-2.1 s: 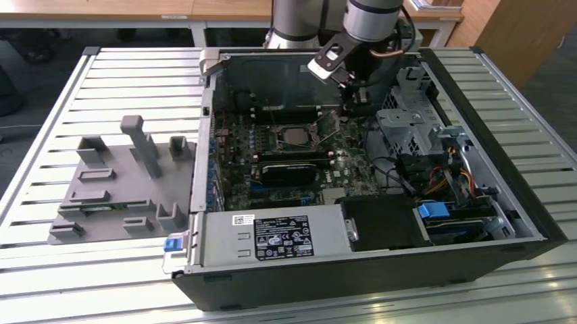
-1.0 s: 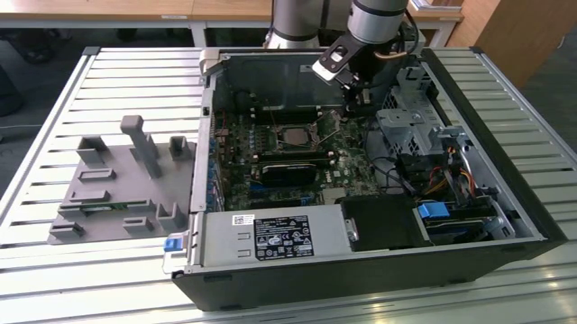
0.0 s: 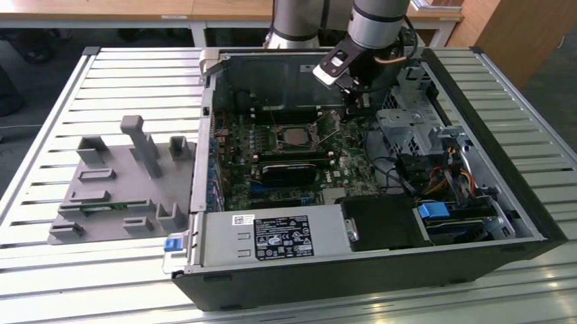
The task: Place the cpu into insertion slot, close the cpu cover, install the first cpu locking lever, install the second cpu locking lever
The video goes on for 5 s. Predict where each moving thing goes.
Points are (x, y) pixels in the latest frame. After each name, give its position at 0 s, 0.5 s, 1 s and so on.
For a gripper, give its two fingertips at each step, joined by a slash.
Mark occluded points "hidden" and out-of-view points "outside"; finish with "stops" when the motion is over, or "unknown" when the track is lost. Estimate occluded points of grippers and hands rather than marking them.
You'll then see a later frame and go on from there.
metal CPU socket cover: (326, 126) (326, 126) (324, 125) (321, 123) (318, 123) (314, 122) (312, 122) (307, 127) (301, 132) (296, 137) (296, 137)
gripper: (347, 121)/(347, 121) (346, 121)/(346, 121) (342, 121)/(342, 121) (336, 122)/(336, 121) (330, 122)/(330, 121) (325, 123)/(325, 122) (321, 124)/(321, 123) (318, 125)/(318, 125) (316, 127)/(315, 127) (312, 128)/(312, 127) (310, 128)/(309, 128)

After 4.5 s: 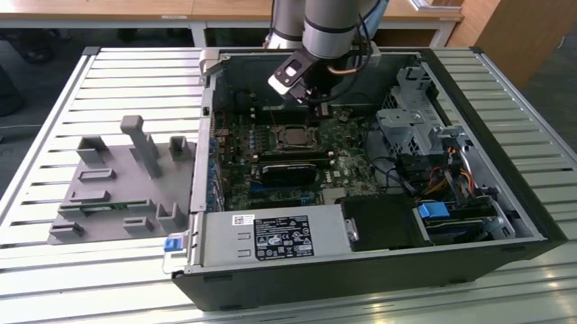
gripper: (312, 128)/(312, 127) (310, 128)/(309, 128) (305, 128)/(305, 128) (303, 128)/(303, 128) (301, 128)/(301, 128) (299, 128)/(299, 128) (297, 128)/(297, 128) (297, 128)/(297, 128) (297, 127)/(297, 126) (297, 123)/(297, 122) (298, 118)/(298, 118)

